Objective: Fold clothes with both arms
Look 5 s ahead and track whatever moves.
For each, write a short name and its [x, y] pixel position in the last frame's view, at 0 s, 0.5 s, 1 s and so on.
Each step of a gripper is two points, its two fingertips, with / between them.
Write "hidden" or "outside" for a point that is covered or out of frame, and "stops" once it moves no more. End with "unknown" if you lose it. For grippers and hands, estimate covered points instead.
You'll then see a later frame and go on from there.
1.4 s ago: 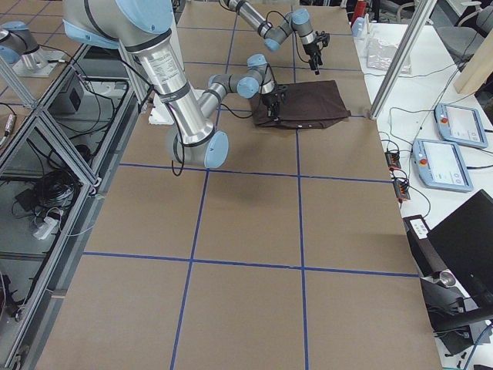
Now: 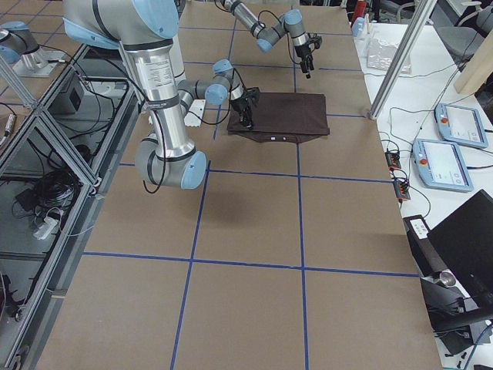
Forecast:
robot's left gripper: [309, 70]/[305, 77] [296, 68]/[293, 73] [295, 68]/[292, 74] [295, 68]/[292, 74] [295, 69]/[292, 74] [294, 69]/[291, 75] [294, 69]/[291, 75] [294, 70]/[291, 75] [294, 70]/[291, 75] [285, 74]/[282, 78] [258, 85]/[258, 88]
robot's right gripper: [252, 123]/[251, 127] [243, 111]/[241, 123] [234, 119]/[234, 123] [232, 124]/[233, 127] [231, 123]/[231, 126] [230, 125]/[231, 127] [231, 127]/[231, 128] [230, 137]/[230, 138] [230, 133]/[229, 138] [244, 118]/[242, 133] [254, 113]/[251, 130]

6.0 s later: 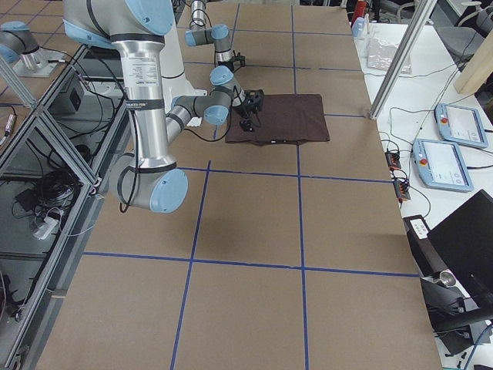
robot's right gripper: [256, 114]/[253, 131] [256, 115]/[253, 132] [256, 115]/[253, 132] [256, 115]/[253, 132] [256, 116]/[252, 132] [253, 118]/[246, 131] [244, 119]/[237, 130] [239, 123]/[232, 134] [238, 130]/[231, 140] stops

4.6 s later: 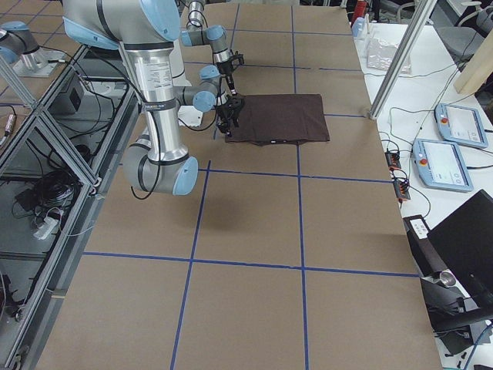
dark brown shirt: [277, 119] [277, 119] [277, 119] [278, 119] [278, 116] [273, 114] [264, 111] [254, 109] [257, 111] [260, 113] [262, 114]
robot's left gripper: [234, 96]/[234, 96] [234, 96]/[234, 96] [234, 96]/[235, 96] [234, 96]/[234, 96] [234, 89]/[234, 89] [229, 69]/[229, 69] [223, 52]/[223, 52] [251, 66]/[251, 66] [276, 78]/[276, 78] [280, 87]/[280, 88] [280, 89]/[280, 89]
robot's right gripper: [237, 128]/[231, 137] [234, 130]/[228, 138] [234, 131]/[229, 138] [233, 132]/[232, 133] [236, 122]/[236, 123] [232, 99]/[231, 99] [222, 91]/[221, 92] [235, 105]/[235, 106] [254, 114]/[254, 115] [266, 120]/[265, 121] [272, 121]/[272, 122]

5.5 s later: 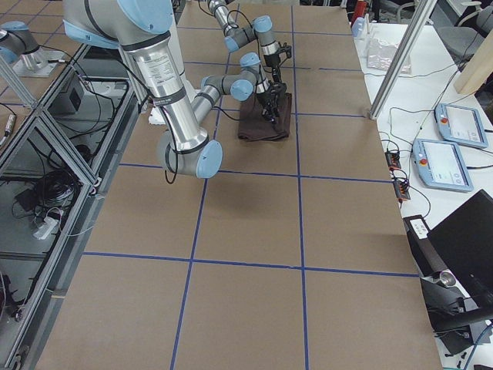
robot's left gripper: [281, 84]/[280, 89] [284, 78]/[281, 85] [284, 78]/[281, 85] [284, 78]/[281, 85] [281, 85]/[279, 94] [282, 94]/[281, 103] [288, 91]/[288, 101] [299, 83]/[299, 93] [300, 64]/[298, 74] [298, 26]/[293, 35] outside/[288, 6]
robot's right gripper: [278, 116]/[275, 123] [273, 109]/[269, 121] [274, 120]/[271, 131] [291, 125]/[289, 136] [308, 112]/[305, 125] [310, 110]/[308, 123] [310, 111]/[308, 123] [310, 113]/[307, 126] [310, 123]/[309, 136] [312, 156]/[316, 173] [290, 208]/[295, 232]

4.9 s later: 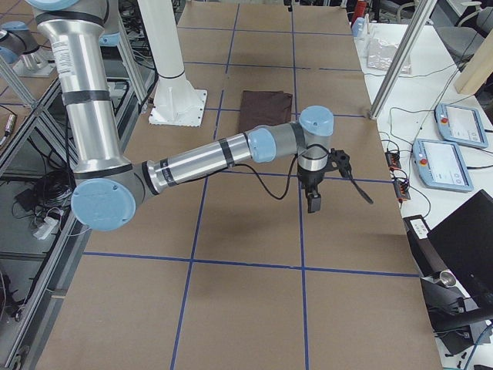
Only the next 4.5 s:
robot's left gripper: outside/[289, 9] outside outside outside/[268, 0] stops
robot's right gripper: [298, 198]/[304, 221] [260, 234]/[262, 261] [253, 236]/[253, 264] [252, 237]/[252, 264] [253, 237]/[252, 265] [260, 233]/[259, 260] [260, 231]/[260, 257] [260, 230]/[260, 256] [257, 231]/[257, 258] [256, 232]/[255, 259]

